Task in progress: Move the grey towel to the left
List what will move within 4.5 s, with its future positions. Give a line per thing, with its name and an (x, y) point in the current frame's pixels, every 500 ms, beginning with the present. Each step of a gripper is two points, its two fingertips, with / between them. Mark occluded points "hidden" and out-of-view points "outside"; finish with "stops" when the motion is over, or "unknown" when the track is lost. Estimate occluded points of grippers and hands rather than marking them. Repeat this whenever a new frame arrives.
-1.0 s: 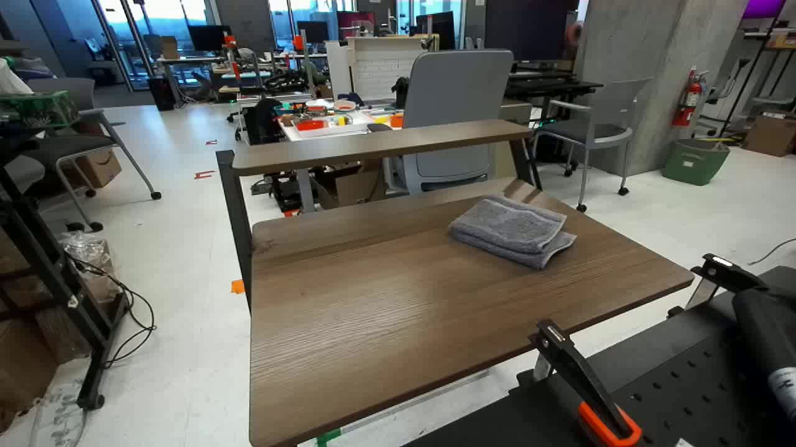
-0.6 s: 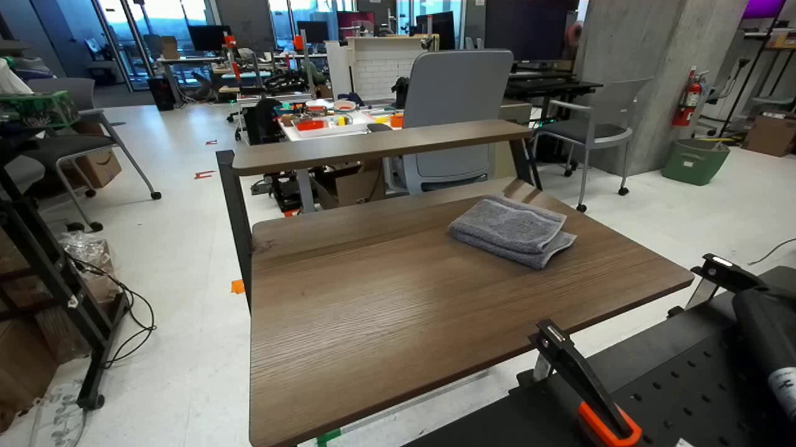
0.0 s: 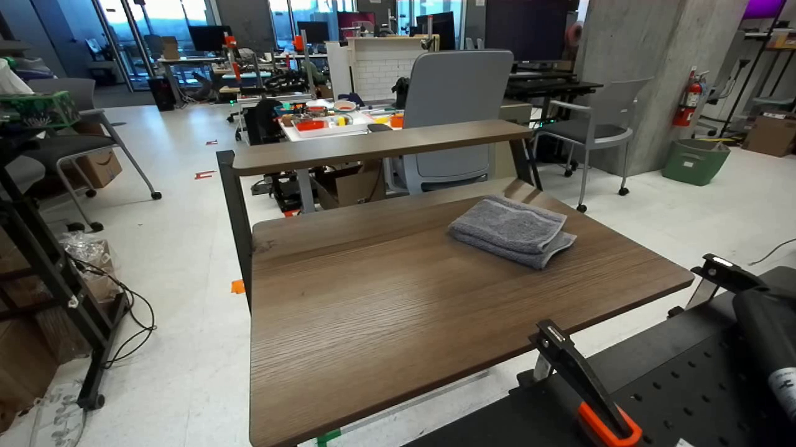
folded grey towel: (512, 231) (512, 231) (512, 231) (512, 231) (512, 231) (512, 231) (512, 231) (500, 236) (459, 246) (412, 255)
gripper: outside (712, 30)/(618, 8) (688, 127)/(607, 111) (661, 175)/(590, 161) (625, 191)/(564, 179) (591, 211)/(539, 200) (557, 220)/(510, 209) (532, 233)/(484, 229) (490, 237)/(442, 238) (440, 246)/(390, 248)

